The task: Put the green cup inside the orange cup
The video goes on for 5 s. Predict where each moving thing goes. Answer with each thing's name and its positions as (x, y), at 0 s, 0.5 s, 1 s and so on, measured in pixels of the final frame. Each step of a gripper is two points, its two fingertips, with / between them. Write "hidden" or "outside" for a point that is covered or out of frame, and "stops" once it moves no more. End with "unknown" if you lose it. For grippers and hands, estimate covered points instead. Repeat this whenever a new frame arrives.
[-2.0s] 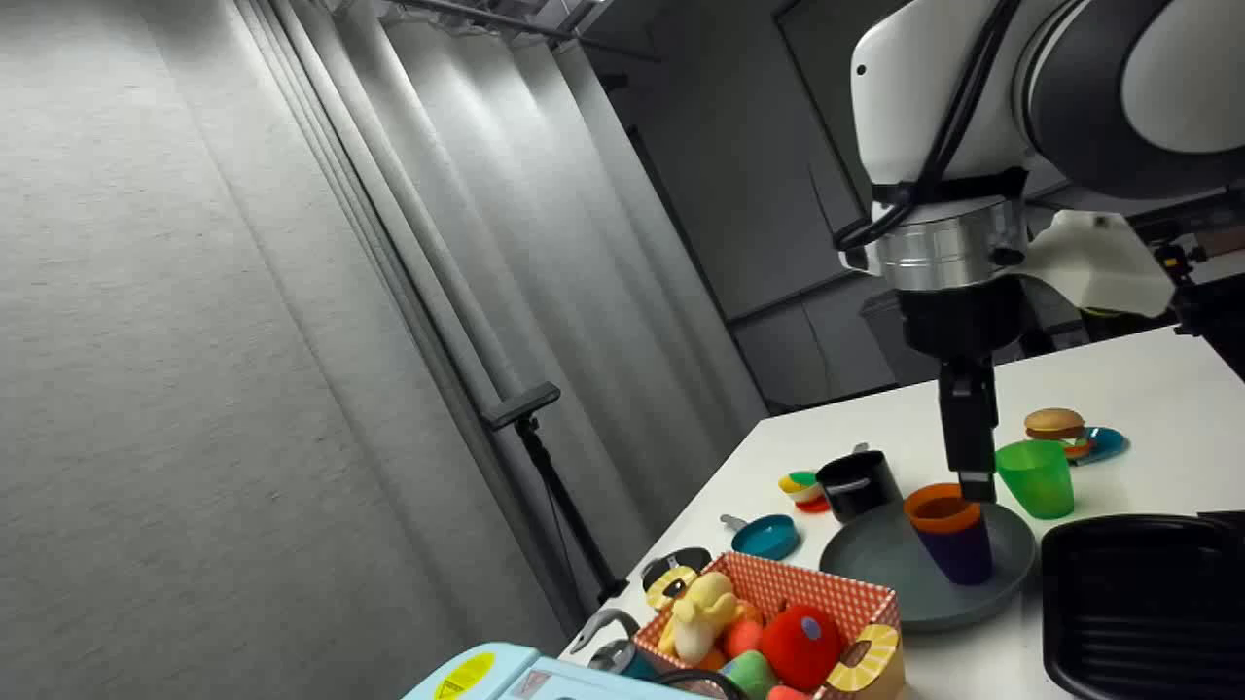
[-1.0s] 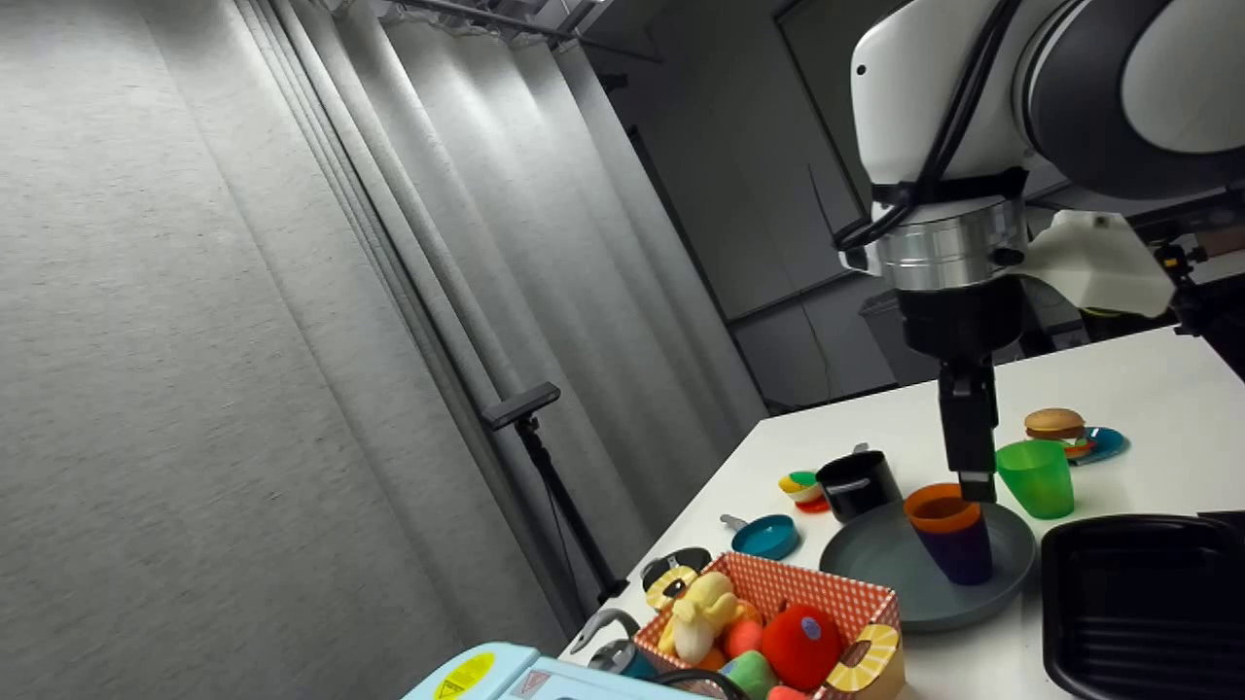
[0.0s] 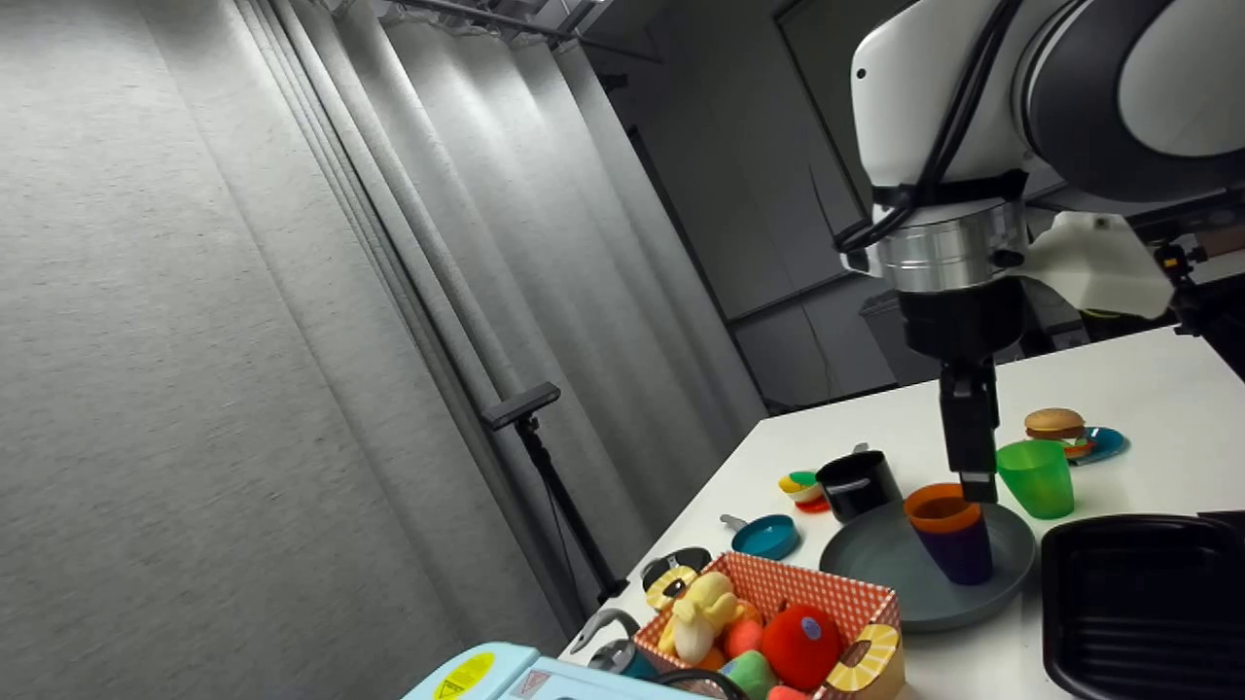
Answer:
gripper: (978, 431)/(980, 496) (994, 416)/(989, 478) (1028, 392)/(1012, 452) (1061, 379)/(1034, 436) (1059, 378)/(1031, 435) (1081, 388)/(1050, 446) (1081, 379)/(1044, 434) (1075, 380)/(1032, 430) (1079, 398)/(1034, 448) (1094, 421)/(1051, 466) (1084, 444)/(1068, 460)

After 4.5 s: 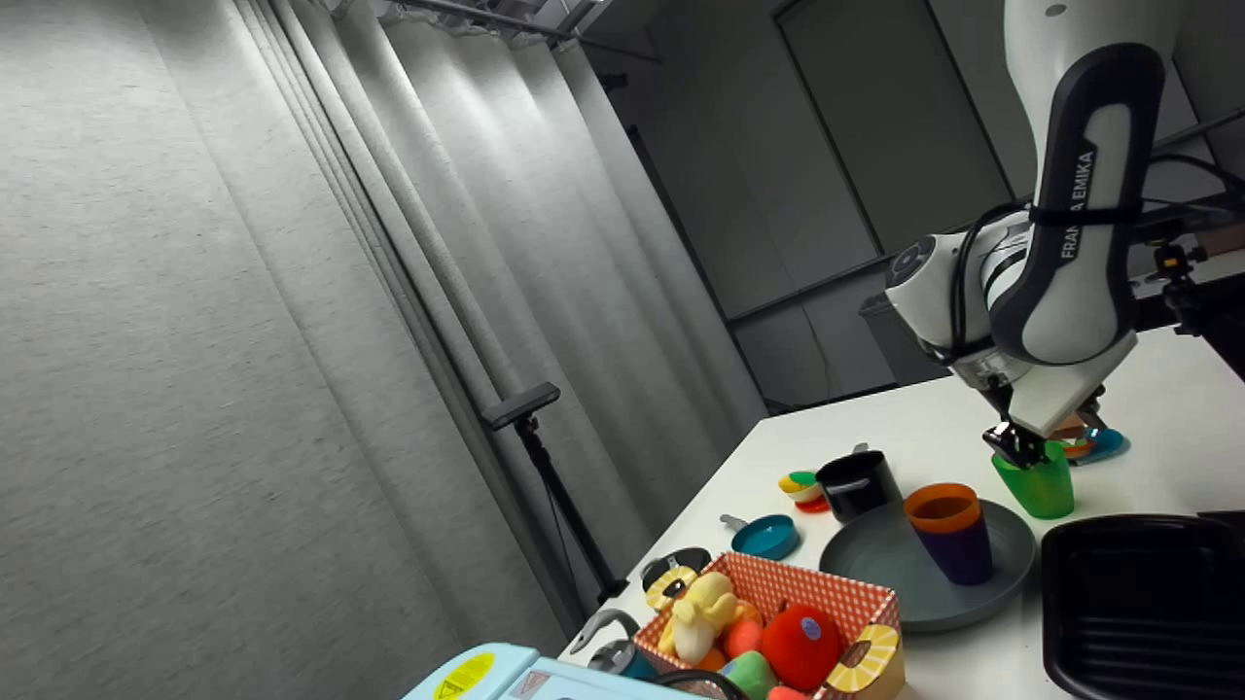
green plastic cup: (1035, 478) (1038, 468) (1041, 457) (1012, 437) (953, 406) (916, 402) (887, 407) (858, 423) (881, 436) (908, 456) (918, 455)
gripper: (1094, 424)/(1053, 467) (1084, 444)/(1070, 459) (1051, 425)/(1049, 427) (1026, 408)/(1024, 411) (969, 378)/(967, 380) (931, 374)/(929, 376) (907, 377)/(904, 378) (876, 395)/(873, 397) (900, 406)/(898, 408) (927, 423)/(924, 425) (962, 437)/(959, 439)

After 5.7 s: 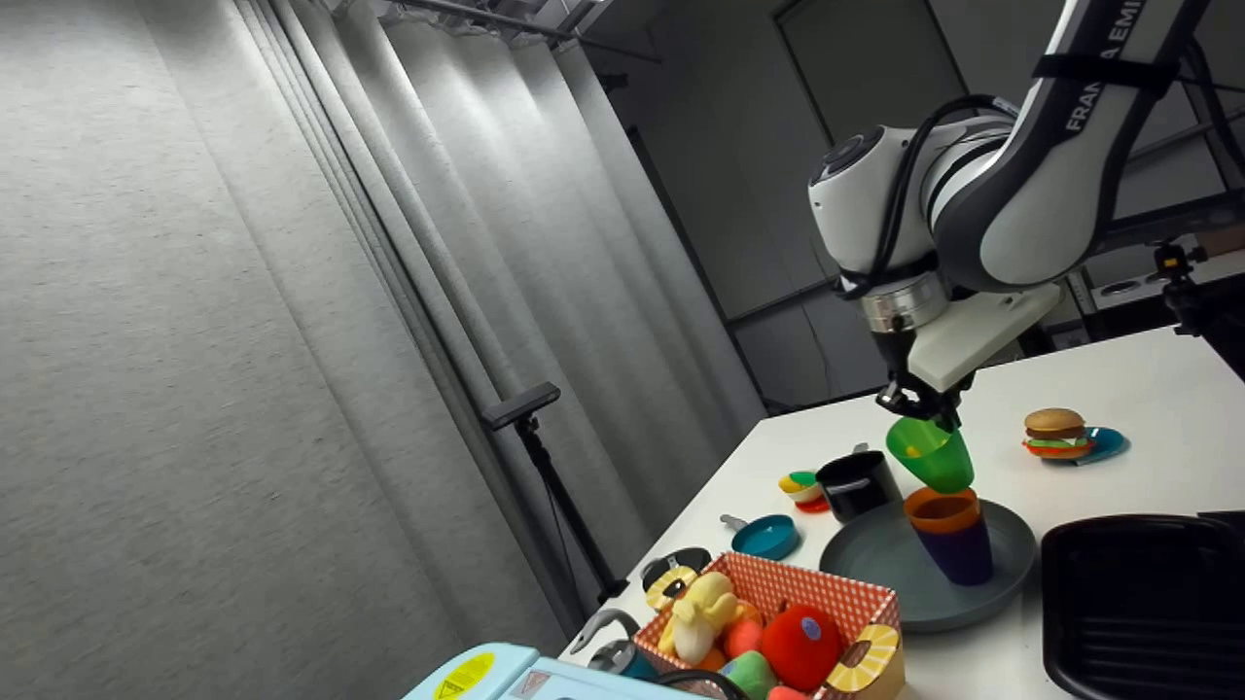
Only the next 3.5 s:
green plastic cup: (930, 453) (930, 473) (924, 488) (947, 506) stops
gripper: (950, 423)/(947, 425) (948, 441)/(945, 443) (940, 455)/(937, 458) (951, 443)/(920, 473) (944, 426)/(901, 475) (925, 417)/(889, 466) (935, 396)/(903, 446) (955, 385)/(923, 437)

